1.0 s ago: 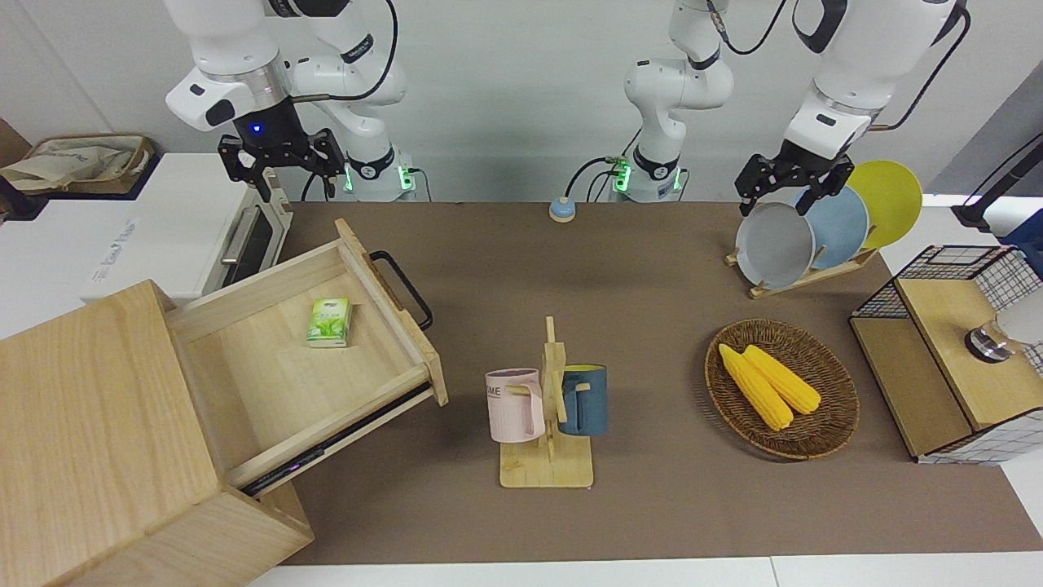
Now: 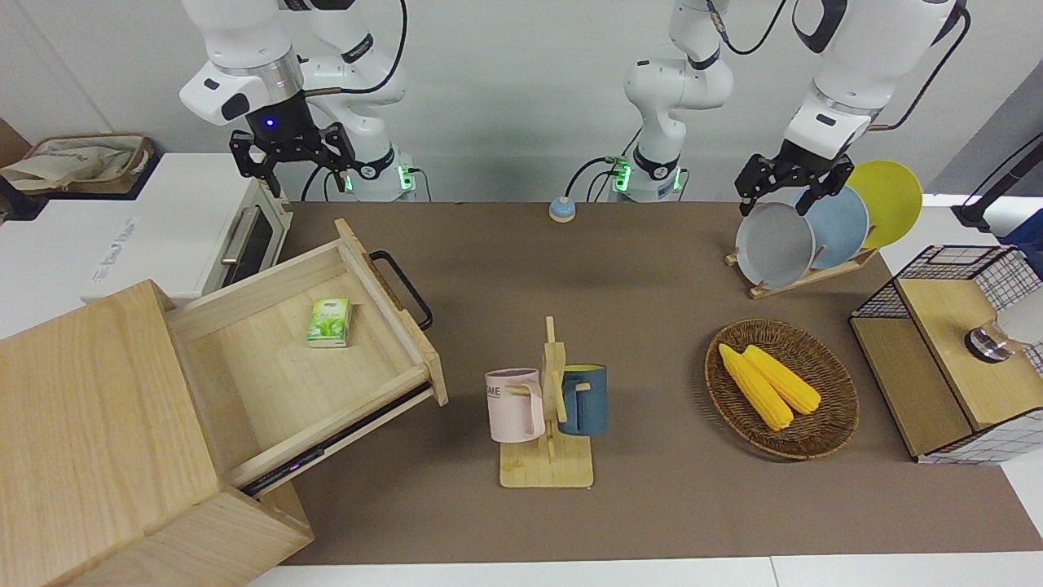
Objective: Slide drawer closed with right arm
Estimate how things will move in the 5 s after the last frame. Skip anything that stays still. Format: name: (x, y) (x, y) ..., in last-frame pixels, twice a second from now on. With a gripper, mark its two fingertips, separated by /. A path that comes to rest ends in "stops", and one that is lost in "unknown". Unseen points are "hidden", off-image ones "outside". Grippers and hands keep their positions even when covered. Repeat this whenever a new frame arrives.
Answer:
robot's right gripper: (281, 194)/(341, 189) (285, 190)/(345, 184) (302, 192)/(341, 191) (346, 190)/(346, 190) (389, 186)/(389, 186) (416, 201)/(417, 202) (433, 231)/(434, 231) (451, 260)/(452, 260) (443, 284)/(444, 285) (427, 293)/(427, 294) (419, 304)/(419, 304)

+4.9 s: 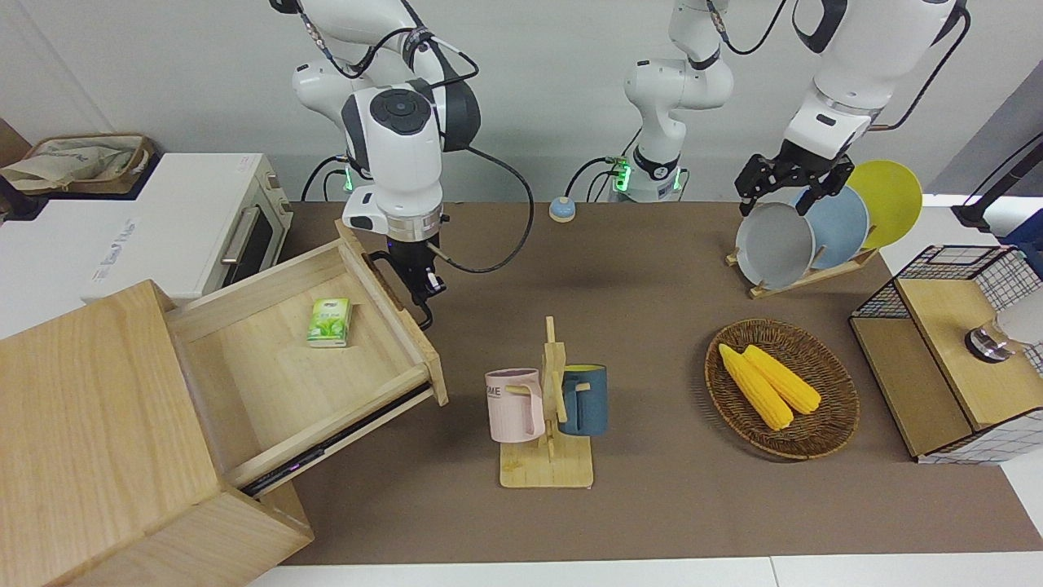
wooden drawer with black handle: (300, 355) (278, 367) (240, 386) (189, 412) (143, 435) (127, 444) stops
small green box: (329, 323) (305, 334) (266, 352) (214, 377) hidden hidden hidden hidden hidden hidden hidden
robot's right gripper: (420, 302)/(420, 302) (401, 318)/(401, 318) (367, 336)/(367, 336) (321, 353)/(321, 353) (270, 375)/(270, 376) (253, 381)/(254, 381) (256, 378)/(256, 378) (296, 343)/(299, 345) (291, 289)/(333, 303) (285, 234)/(343, 242) (287, 206)/(345, 211)

